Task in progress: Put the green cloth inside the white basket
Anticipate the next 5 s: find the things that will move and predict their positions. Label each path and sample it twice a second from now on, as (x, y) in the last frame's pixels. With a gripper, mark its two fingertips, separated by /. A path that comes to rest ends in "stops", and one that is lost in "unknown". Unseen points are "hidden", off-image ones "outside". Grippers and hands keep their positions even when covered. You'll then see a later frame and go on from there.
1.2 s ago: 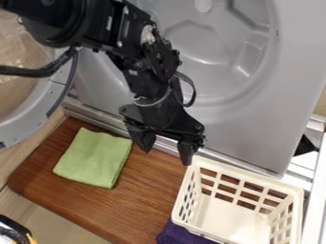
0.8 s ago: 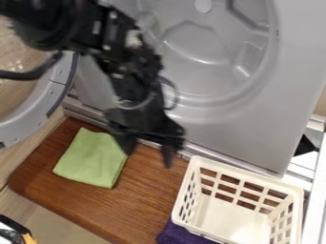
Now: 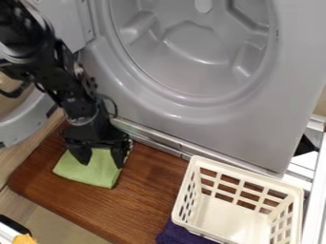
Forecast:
green cloth: (94, 157) (95, 157) (97, 157) (103, 157) (134, 150) (180, 154) (202, 170) (205, 176) (205, 180) (204, 179) (203, 176)
black robot gripper: (85, 165)/(120, 168) (88, 176)/(119, 179) (97, 178)/(116, 180) (100, 175)/(112, 176) (123, 166)/(136, 168) (164, 172)/(179, 177) (188, 194)/(203, 200) (194, 202)/(212, 210) (189, 202)/(221, 217) (184, 192)/(223, 210) (179, 176)/(220, 195)

